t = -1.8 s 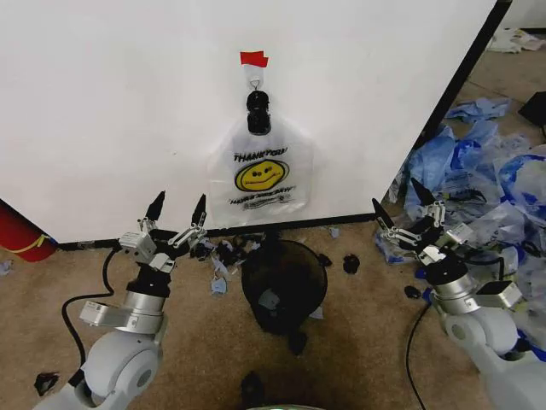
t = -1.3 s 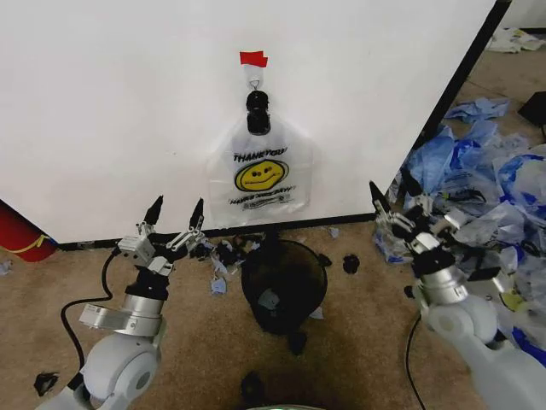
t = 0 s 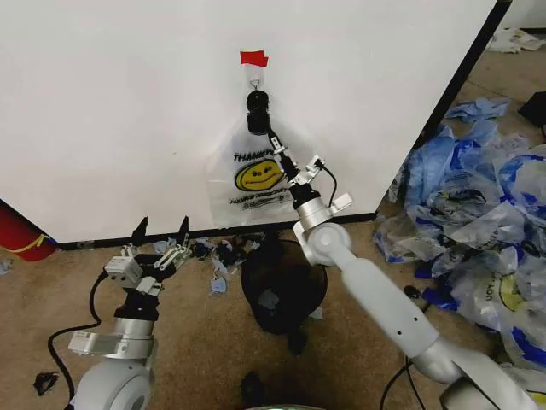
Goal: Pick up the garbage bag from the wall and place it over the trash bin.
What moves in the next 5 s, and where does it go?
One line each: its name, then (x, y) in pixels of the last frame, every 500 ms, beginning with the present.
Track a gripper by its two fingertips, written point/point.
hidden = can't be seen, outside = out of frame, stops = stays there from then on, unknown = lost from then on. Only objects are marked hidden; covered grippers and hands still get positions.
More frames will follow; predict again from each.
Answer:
robot's left gripper: (146, 219)/(184, 218) (142, 221)/(181, 220) (145, 226)/(183, 225) (147, 231)/(185, 231) (151, 233)/(188, 233) (154, 238)/(191, 238) (156, 239)/(192, 239) (158, 244)/(194, 244) (162, 249)/(198, 249) stops
robot's right gripper: (278, 140)/(271, 127) (259, 134)/(251, 120) (254, 130)/(244, 116) (257, 129)/(247, 116) (260, 129)/(251, 117) (258, 125)/(247, 116) (263, 129)/(252, 120) (260, 120)/(248, 111) (262, 119)/(256, 114) (262, 116)/(262, 115) (264, 120)/(264, 120)

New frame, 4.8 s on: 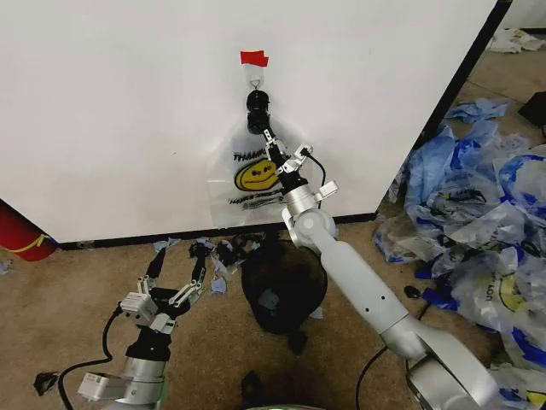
translucent smiley garbage bag with blue handles: (260, 175) (262, 176) (264, 176) (264, 176) (266, 174) (271, 171) (280, 175) (288, 178) (295, 182) (295, 190) (291, 193)
robot's right gripper: (264, 118)/(264, 118) (267, 132)/(267, 132) (275, 153)/(275, 153) (287, 174)/(287, 174) (302, 193)/(302, 193) (299, 210)/(299, 210) (308, 221)/(308, 222) (318, 232)/(318, 232) (324, 245)/(324, 245) (325, 258)/(325, 258) (327, 267)/(327, 268)

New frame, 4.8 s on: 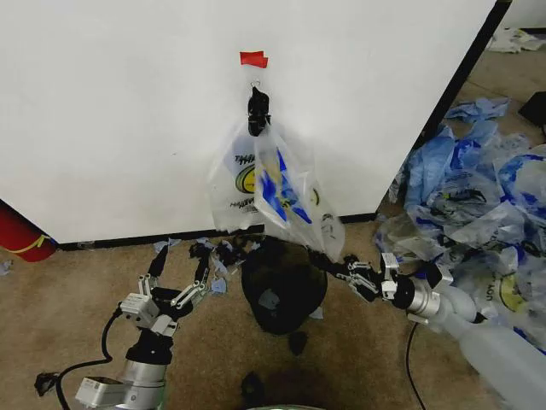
translucent smiley garbage bag with blue handles: (294, 195) (287, 190) (278, 188) (279, 187) (282, 187) (282, 189) (283, 188) (283, 188) (280, 189) (275, 189) (268, 187)
robot's left gripper: (167, 247)/(204, 250) (169, 250)/(206, 254) (173, 246)/(208, 250) (192, 208)/(220, 208) (231, 186)/(255, 179) (251, 185)/(275, 178) (252, 180)/(268, 175) (262, 178)/(263, 178) (263, 182)/(263, 182) (251, 171)/(251, 171) (246, 173)/(246, 173)
robot's right gripper: (326, 265)/(326, 266) (326, 258)/(326, 258) (317, 216)/(317, 216) (313, 213)/(313, 213) (317, 222)/(317, 222) (320, 222)/(320, 222) (321, 221)/(321, 221) (321, 220)/(321, 220) (323, 220)/(323, 220) (325, 220)/(325, 220) (327, 223)/(326, 225)

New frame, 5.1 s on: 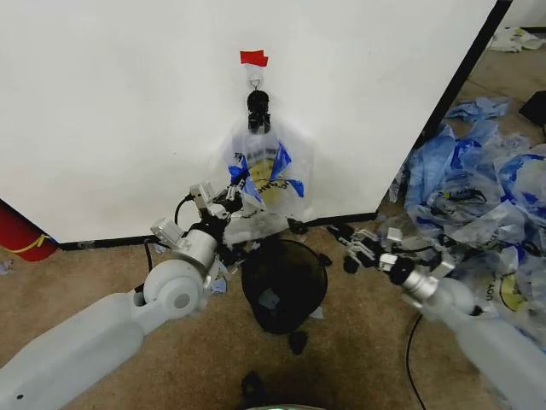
robot's left gripper: (245, 172)/(245, 172) (243, 169)/(243, 169) (244, 172)/(244, 172) (245, 173)/(245, 172) (246, 177)/(246, 177) (243, 181)/(243, 181) (240, 183)/(240, 183) (238, 188)/(238, 188) (234, 190)/(234, 190) (233, 189)/(233, 189) (230, 206)/(230, 206)
robot's right gripper: (335, 223)/(333, 227) (367, 157)/(350, 177) (314, 156)/(298, 190) (282, 173)/(275, 209) (287, 167)/(276, 197) (282, 170)/(275, 186) (279, 178)/(279, 179) (285, 167)/(285, 167) (313, 147)/(313, 147) (320, 159)/(320, 160) (323, 179)/(323, 179)

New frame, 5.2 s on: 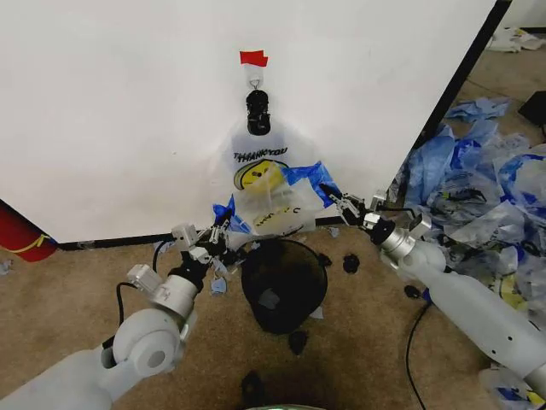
translucent smiley garbage bag with blue handles: (273, 202) (275, 188) (276, 187) (270, 192) (271, 193) (271, 193) (270, 213) (268, 237) (268, 244) (269, 240) (266, 238)
robot's left gripper: (230, 211)/(230, 211) (231, 191)/(231, 191) (212, 187)/(212, 187) (194, 182)/(194, 182) (183, 159)/(183, 158) (180, 161)/(180, 161) (183, 176)/(183, 176) (196, 198)/(196, 198) (211, 206)/(211, 206) stops
robot's right gripper: (324, 184)/(324, 184) (338, 165)/(338, 165) (333, 165)/(333, 165) (330, 178)/(330, 178) (335, 153)/(335, 153) (335, 163)/(335, 163) (325, 188)/(325, 188) (313, 212)/(313, 212) (308, 196)/(308, 196) (309, 190)/(309, 190) (300, 183)/(300, 183)

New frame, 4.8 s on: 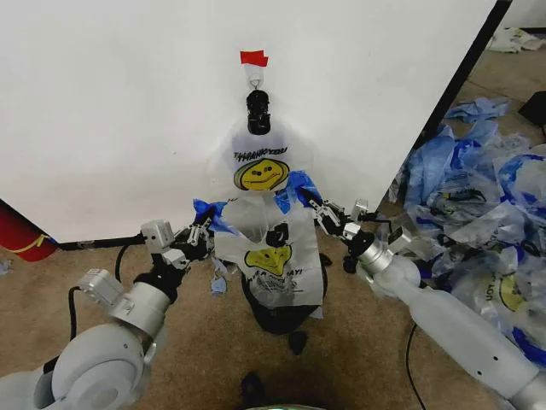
translucent smiley garbage bag with blue handles: (267, 239) (264, 237) (261, 237) (261, 241) (260, 245) (264, 248) (273, 257) (276, 271) (278, 284) (284, 299) (285, 305)
robot's left gripper: (212, 208)/(212, 208) (210, 207)/(210, 207) (208, 203)/(208, 203) (209, 203)/(209, 203) (211, 204)/(211, 204) (215, 213)/(215, 213) (224, 236)/(224, 236) (222, 252)/(223, 252) (226, 272)/(226, 272) (236, 301)/(236, 301) (237, 316)/(237, 316)
robot's right gripper: (305, 189)/(305, 189) (294, 181)/(294, 181) (280, 183)/(280, 183) (267, 180)/(267, 180) (276, 202)/(276, 202) (298, 203)/(298, 203) (313, 229)/(313, 229) (323, 259)/(323, 259) (332, 281)/(332, 281) (335, 293)/(335, 294) (337, 301)/(337, 301)

